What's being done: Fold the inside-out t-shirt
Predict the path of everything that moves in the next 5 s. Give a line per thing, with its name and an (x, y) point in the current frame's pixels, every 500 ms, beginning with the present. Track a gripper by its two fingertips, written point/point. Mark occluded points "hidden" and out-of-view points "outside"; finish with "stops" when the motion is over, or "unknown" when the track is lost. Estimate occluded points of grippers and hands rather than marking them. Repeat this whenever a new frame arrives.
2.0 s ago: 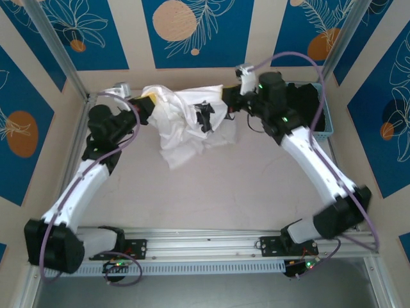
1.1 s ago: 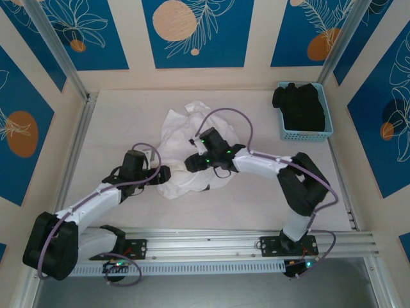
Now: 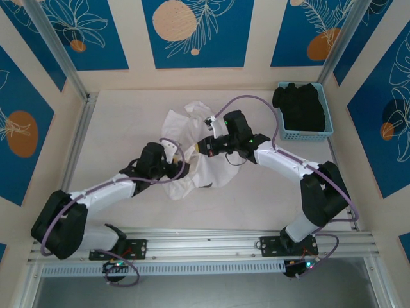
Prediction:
white printed t-shirt: (197, 150) (199, 151) (199, 159) (197, 158) (194, 159) (194, 160) (195, 160) (201, 154) (202, 163) stops
robot's left gripper: (176, 160)/(188, 165) (194, 157)/(194, 157) (194, 160)/(194, 160) (193, 160)/(193, 160) (177, 155)/(180, 154) (169, 168)/(178, 170) (188, 170)/(191, 170) (192, 159)/(192, 159) stops
robot's right gripper: (196, 147)/(196, 147) (205, 147)/(206, 147) (209, 160)/(216, 156) (199, 168)/(200, 166) (201, 161)/(201, 160) (198, 159)/(198, 158) (200, 157)/(200, 156) (214, 154)/(215, 154) (222, 159)/(227, 156) (207, 177)/(211, 171) (208, 174)/(208, 173)

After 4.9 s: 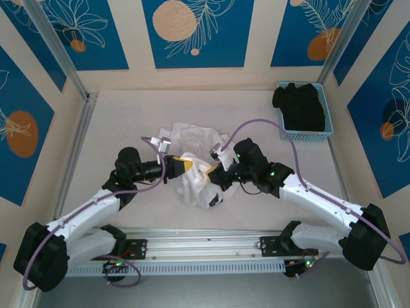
robot's left gripper: (191, 162)/(191, 162) (186, 155)/(186, 155) (187, 157)/(187, 157) (183, 153)/(184, 154) (169, 159)/(177, 158) (188, 158)/(188, 158) (190, 153)/(190, 153) (187, 156)/(187, 156) (174, 155)/(175, 155) (161, 170)/(169, 171) (180, 182)/(188, 186)
robot's right gripper: (207, 174)/(207, 174) (218, 177)/(220, 174) (201, 170)/(206, 162) (202, 163)/(202, 163) (190, 169)/(190, 169) (189, 173)/(190, 172) (199, 173)/(203, 166) (198, 173)/(203, 166) (196, 168)/(196, 168) (193, 159)/(193, 159) (193, 157)/(194, 157)

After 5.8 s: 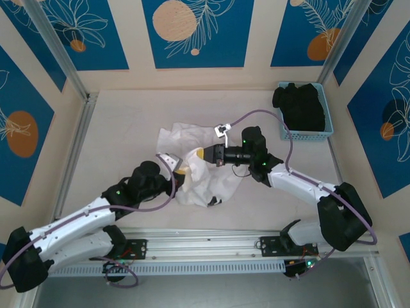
robot's left gripper: (184, 173)/(184, 173) (176, 166)/(176, 166) (176, 162)/(176, 162) (177, 161)/(177, 161) (171, 161)/(171, 161) (172, 168)/(172, 168) (180, 175)/(180, 175) (189, 177)/(194, 183) (198, 166)/(200, 178) (203, 167)/(199, 180) (206, 167)/(203, 178)
robot's right gripper: (198, 152)/(198, 152) (205, 151)/(205, 151) (211, 160)/(217, 158) (197, 173)/(205, 166) (213, 155)/(213, 155) (220, 155)/(220, 155) (215, 159)/(215, 159) (219, 156)/(219, 156) (221, 157)/(221, 156) stops

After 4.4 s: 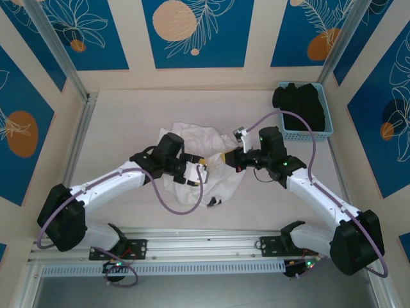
white printed t-shirt: (200, 164) (200, 164) (200, 164) (200, 164) (200, 164) (200, 164) (200, 164) (200, 164) (198, 164) (193, 162) (188, 160)
robot's left gripper: (204, 165)/(201, 178) (205, 168)/(201, 180) (209, 169)/(206, 178) (213, 172)/(213, 173) (210, 176)/(210, 176) (212, 175)/(212, 183) (218, 176)/(215, 188) (218, 181)/(217, 182) (186, 153)/(186, 153) (147, 138)/(148, 138) (147, 142)/(147, 142)
robot's right gripper: (222, 155)/(222, 155) (222, 154)/(222, 154) (222, 154)/(222, 154) (222, 154)/(222, 154) (229, 157)/(229, 157) (230, 162)/(230, 162) (229, 162)/(230, 162) (229, 162)/(229, 162) (208, 158)/(212, 157) (212, 148)/(223, 147) (217, 144)/(217, 144)

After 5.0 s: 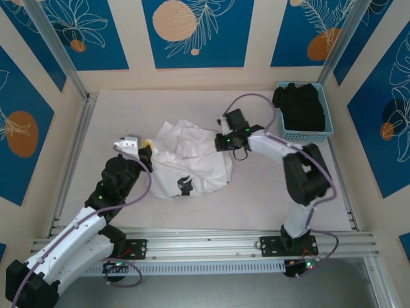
white printed t-shirt: (188, 160) (185, 141) (192, 162) (191, 164) (190, 162) (188, 152) (186, 150) (186, 161) stops
robot's left gripper: (146, 142)/(147, 142) (124, 118)/(124, 118) (134, 152)/(134, 152) (137, 158)/(138, 158) (139, 157)/(140, 156) (130, 130)/(130, 130) (127, 130)/(127, 129) (137, 145)/(137, 145) (137, 146)/(137, 146) (137, 146)/(137, 146) (126, 139)/(126, 138)
robot's right gripper: (218, 144)/(218, 144) (257, 114)/(258, 114) (235, 170)/(244, 170) (232, 155)/(243, 155) (235, 164)/(236, 164) (253, 123)/(254, 123) (240, 115)/(244, 116) (226, 149)/(237, 147) (235, 158)/(244, 156) (248, 155)/(249, 155) (235, 131)/(235, 131)

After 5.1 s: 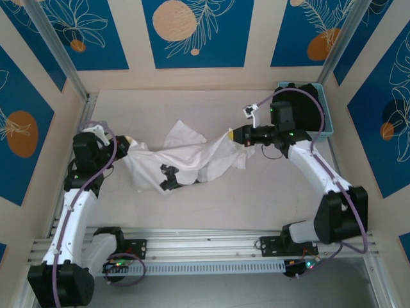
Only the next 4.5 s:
white printed t-shirt: (183, 159) (182, 159) (182, 159) (182, 159) (182, 159) (182, 159) (182, 159) (182, 159) (183, 159) (187, 140)
robot's left gripper: (126, 139)/(126, 139) (124, 137)/(124, 136) (125, 137)/(126, 137) (126, 137)/(126, 137) (126, 137)/(126, 137) (126, 137)/(126, 137) (126, 137)/(127, 136) (126, 138)/(126, 138) (125, 138)/(125, 138) (117, 122)/(117, 122)
robot's right gripper: (229, 134)/(230, 134) (237, 145)/(239, 145) (234, 149)/(243, 149) (233, 155)/(243, 153) (247, 152)/(248, 152) (237, 155)/(246, 155) (240, 154)/(242, 154) (241, 148)/(242, 148) (240, 154)/(241, 154) (255, 117)/(256, 117)

